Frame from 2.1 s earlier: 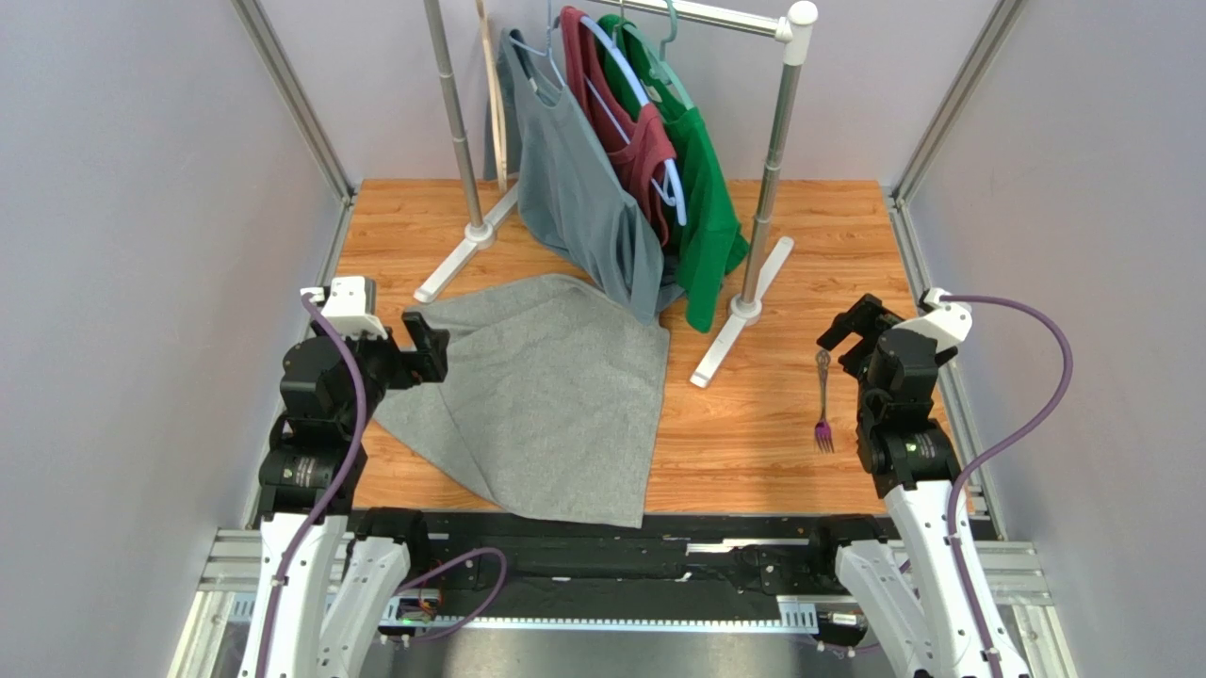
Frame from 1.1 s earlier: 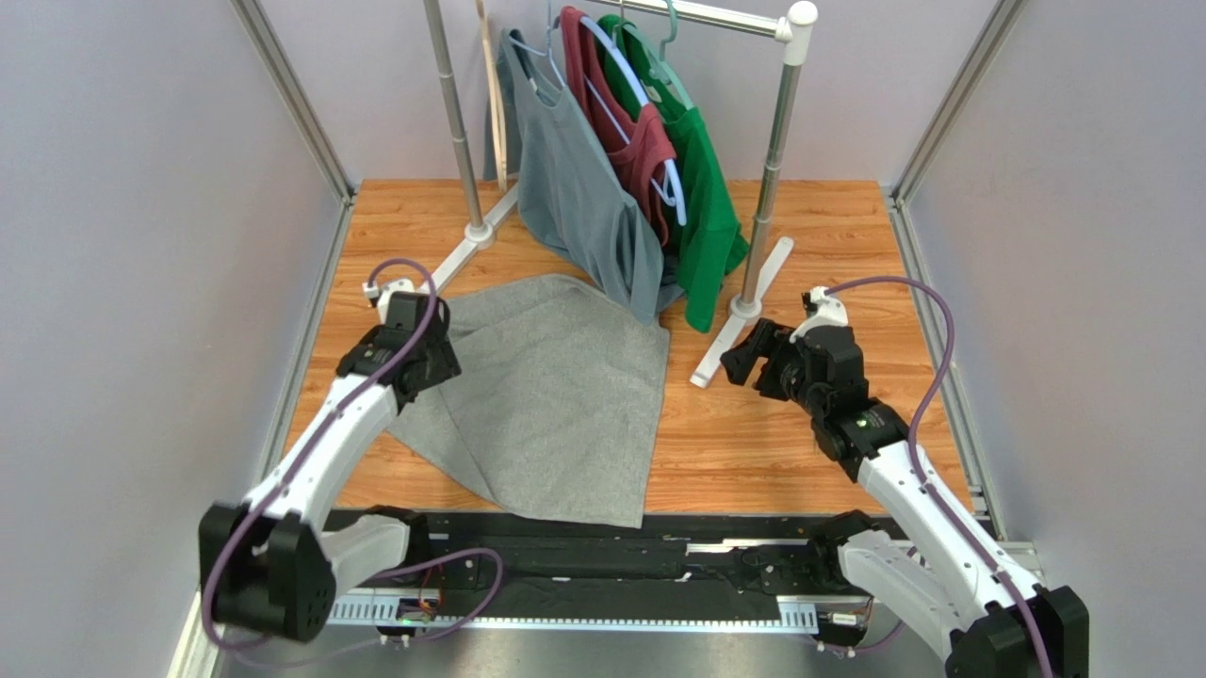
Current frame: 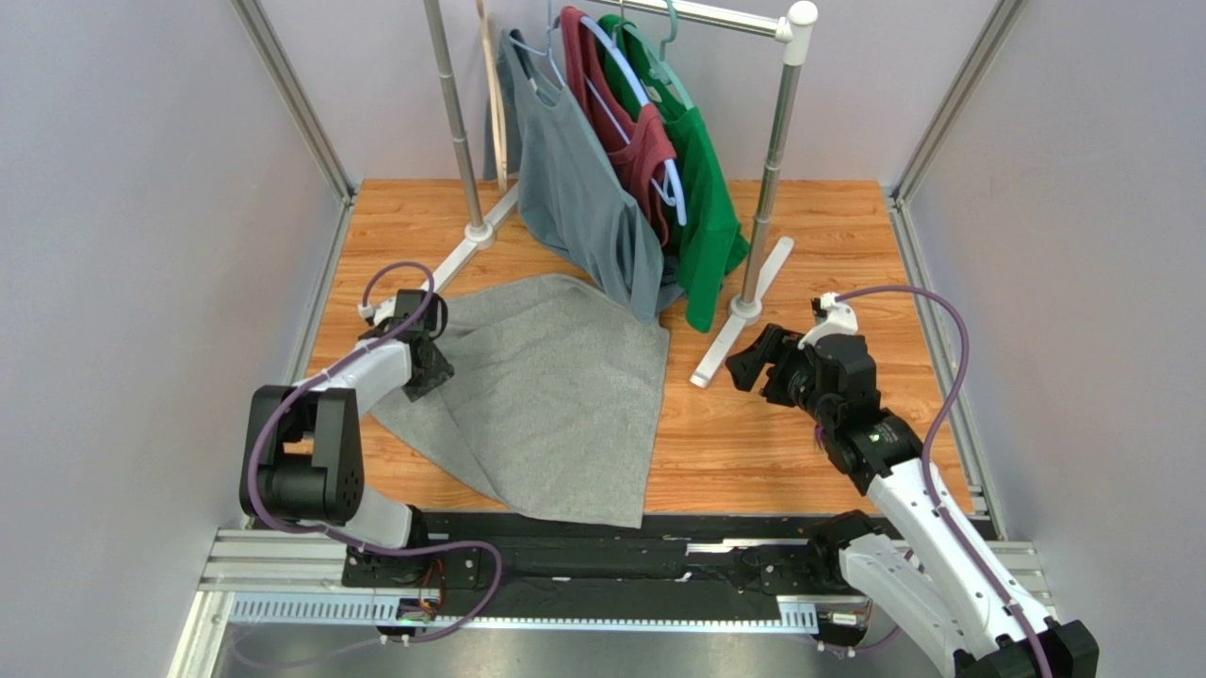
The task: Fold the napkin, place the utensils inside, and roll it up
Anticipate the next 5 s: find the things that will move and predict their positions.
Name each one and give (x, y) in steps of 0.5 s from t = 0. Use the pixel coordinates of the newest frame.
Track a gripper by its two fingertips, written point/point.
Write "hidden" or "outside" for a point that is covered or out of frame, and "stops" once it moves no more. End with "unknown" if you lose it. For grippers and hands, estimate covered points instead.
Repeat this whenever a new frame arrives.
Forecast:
robot's left gripper: (421, 391)/(437, 380) (422, 392)/(433, 384) (425, 387)/(427, 386) (399, 400)/(401, 397) (361, 466)/(372, 429) (351, 405)/(379, 371) (476, 374)/(510, 359) (496, 362)/(531, 347) (456, 341)/(492, 322) (465, 368)/(500, 350) (465, 364)/(497, 342)
robot's right gripper: (729, 361)/(766, 370) (728, 367)/(766, 375) (728, 367)/(766, 376) (719, 370)/(756, 378) (705, 382)/(741, 387) (647, 420)/(683, 416) (596, 418)/(632, 412) (619, 392)/(656, 394) (645, 380)/(683, 382) (610, 413)/(645, 399) (590, 442)/(625, 430)

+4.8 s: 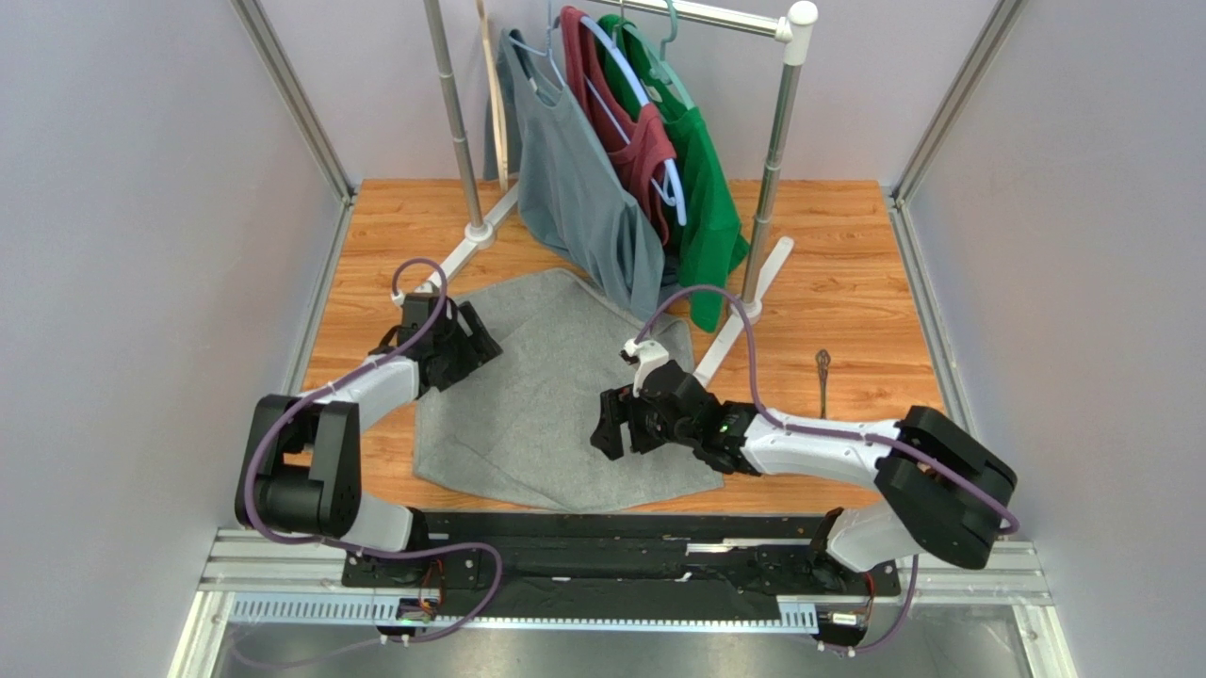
gray cloth napkin: (560, 394) (553, 386) (552, 383) (552, 382) (552, 382) (548, 384) (542, 394) (541, 399) (541, 399) (553, 381) (563, 366)
robot's left gripper: (466, 371)/(498, 350) (465, 352)/(497, 330) (470, 341)/(501, 320) (448, 293)/(484, 274) (419, 313)/(458, 295) (418, 313)/(457, 295) (423, 319)/(460, 301) (425, 331)/(462, 312) (459, 359)/(498, 345) (492, 395)/(531, 379) (510, 388)/(548, 372)
robot's right gripper: (593, 439)/(627, 425) (577, 430)/(614, 422) (564, 426)/(600, 414) (513, 472)/(541, 458) (492, 492)/(517, 480) (466, 493)/(489, 481) (461, 518)/(484, 502) (484, 480)/(513, 460) (524, 434)/(557, 420) (548, 383)/(578, 382) (560, 367)/(593, 367)

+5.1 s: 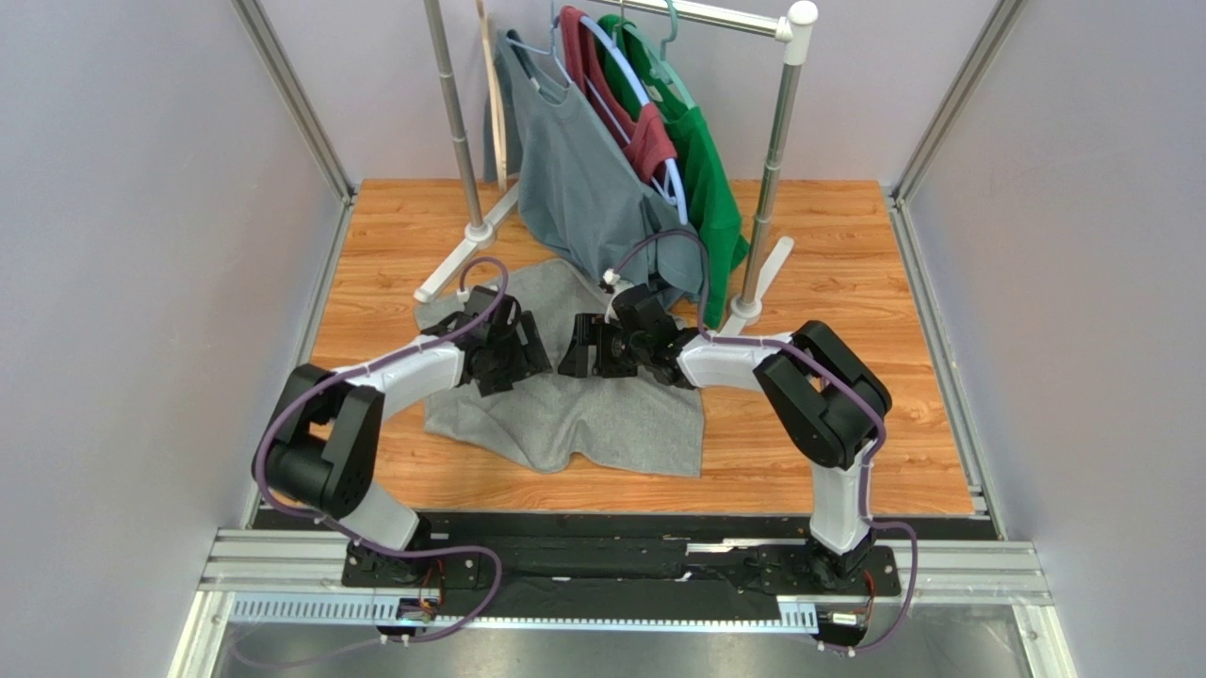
robot's left gripper: (511, 385)/(549, 369) (523, 364)/(561, 353) (490, 368)/(532, 355) (469, 391)/(513, 377) (470, 394)/(504, 384) (466, 417)/(494, 407) (464, 416)/(491, 406) (464, 425)/(485, 417) (473, 430)/(473, 430) (477, 433)/(479, 432) (471, 442)/(493, 432)
robot's right gripper: (562, 367)/(595, 367) (579, 369)/(613, 365) (574, 402)/(606, 397) (595, 418)/(628, 415) (615, 406)/(649, 404) stops

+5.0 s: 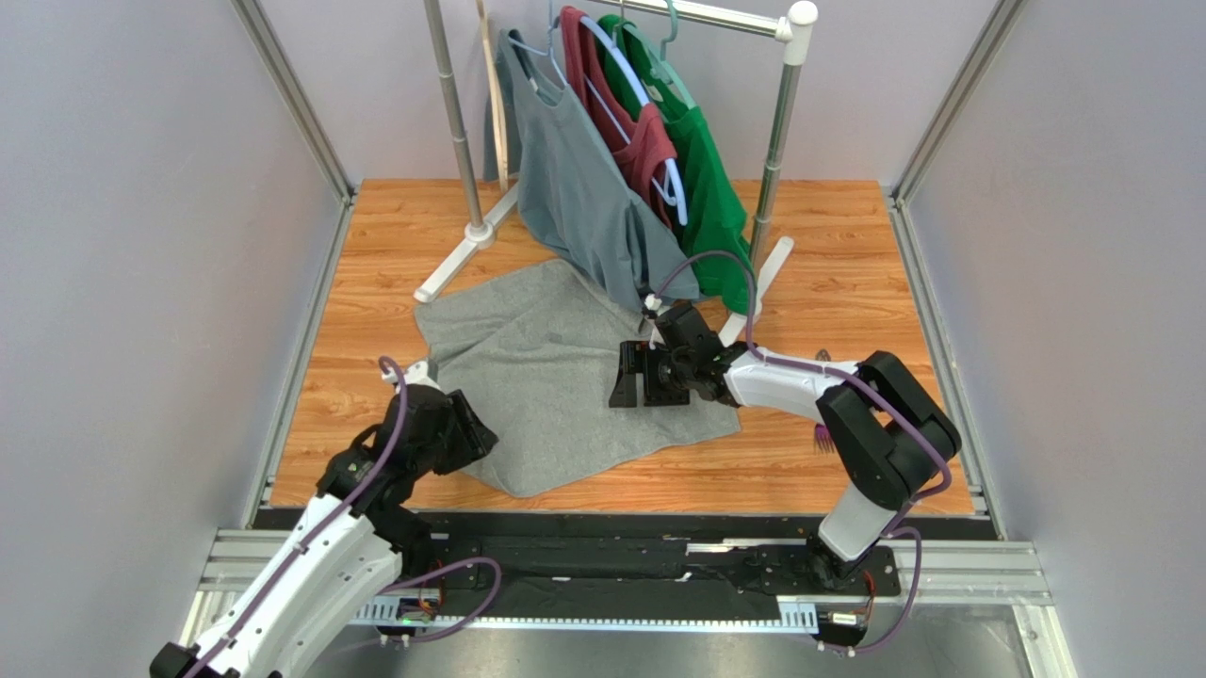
gray cloth napkin: (563, 375) (559, 377) (558, 379) (558, 379) (558, 379) (551, 391) (543, 403) (541, 405) (530, 413) stops
robot's left gripper: (473, 446)/(495, 436) (460, 429)/(489, 415) (524, 366)/(555, 355) (522, 405)/(552, 392) (487, 425)/(518, 409) (473, 382)/(510, 365) (494, 377)/(528, 360) (483, 370)/(516, 350) (480, 360)/(513, 340) (481, 376)/(513, 356) (480, 376)/(511, 355)
robot's right gripper: (611, 403)/(645, 402) (610, 402)/(643, 401) (615, 400)/(652, 396) (615, 398)/(652, 395) (587, 408)/(622, 401) (557, 430)/(592, 420) (531, 469)/(566, 455) (562, 398)/(600, 387) (529, 413)/(565, 403) (547, 411)/(585, 400) (628, 373)/(657, 371)

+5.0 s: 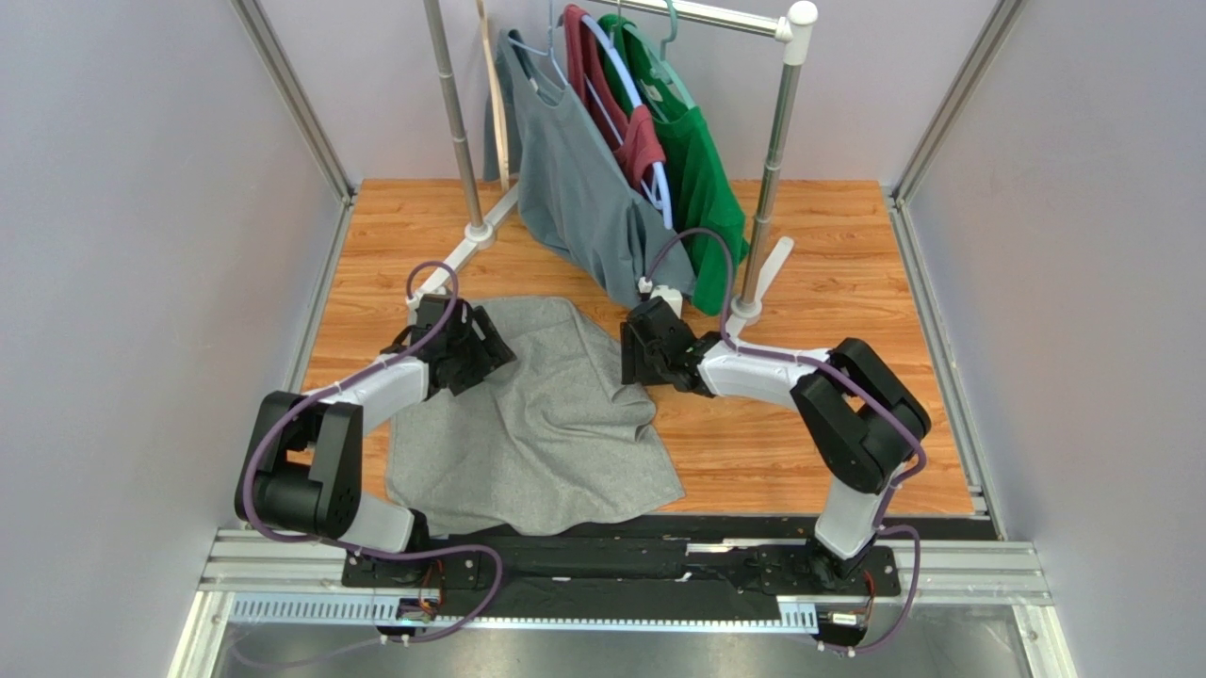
gray cloth napkin: (522, 418) (523, 418) (528, 416) (533, 415) (535, 414) (534, 413) (541, 402) stops
robot's left gripper: (480, 376)/(511, 355) (481, 376)/(513, 356) (483, 371)/(516, 353) (503, 362)/(538, 351) (488, 374)/(524, 360) (503, 391)/(536, 374) (511, 365)/(543, 347) (521, 339)/(559, 333) (627, 405)/(658, 424) (684, 469)/(707, 488) (674, 479)/(697, 496)
robot's right gripper: (628, 371)/(657, 370) (638, 360)/(649, 360) (659, 337)/(665, 336) (674, 311)/(684, 310) (661, 343)/(692, 341) (614, 380)/(643, 378) (624, 350)/(652, 354) (632, 346)/(661, 348) (734, 344)/(762, 356) (775, 347)/(801, 363) (771, 356)/(796, 372)

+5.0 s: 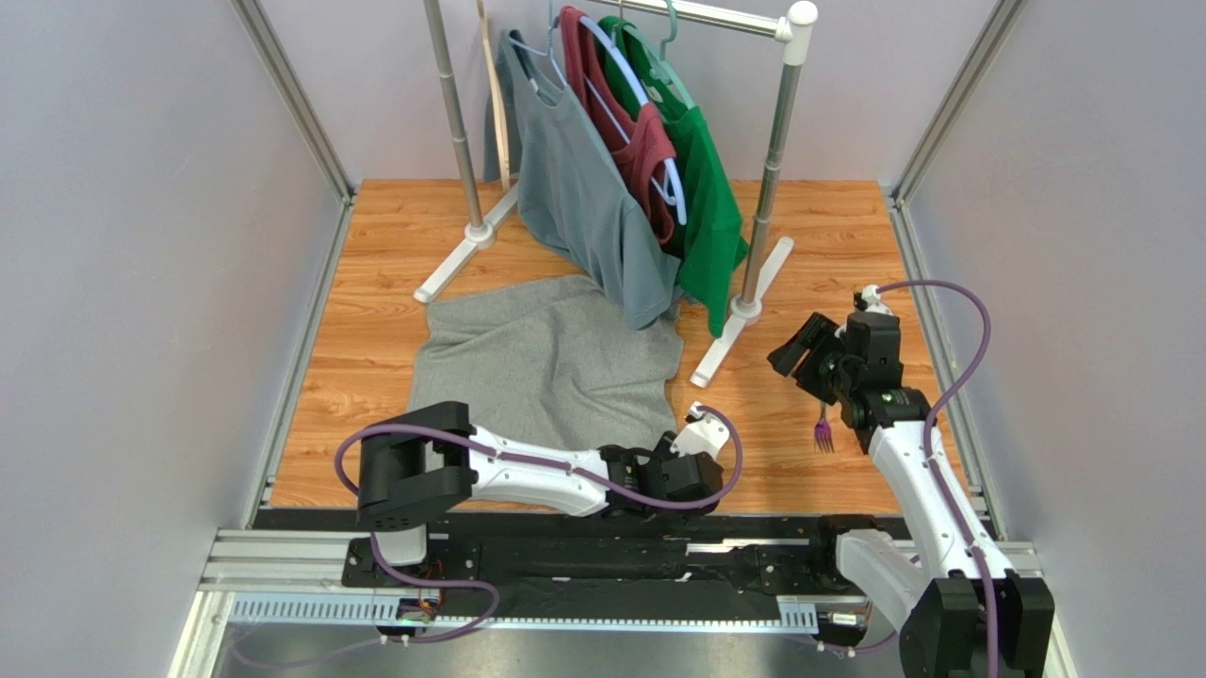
gray cloth napkin: (543, 394) (543, 394) (546, 397) (548, 399) (560, 406) (566, 411) (554, 406) (537, 391) (523, 377) (512, 372) (506, 369)
robot's left gripper: (672, 479)/(696, 496) (675, 483)/(697, 499) (684, 487)/(695, 494) (688, 489)/(688, 489) (714, 494)/(714, 494) (741, 494)/(741, 494) (663, 410)/(663, 410) (558, 356)/(558, 356) (500, 314)/(500, 314) (464, 308)/(464, 308) (444, 304)/(444, 304)

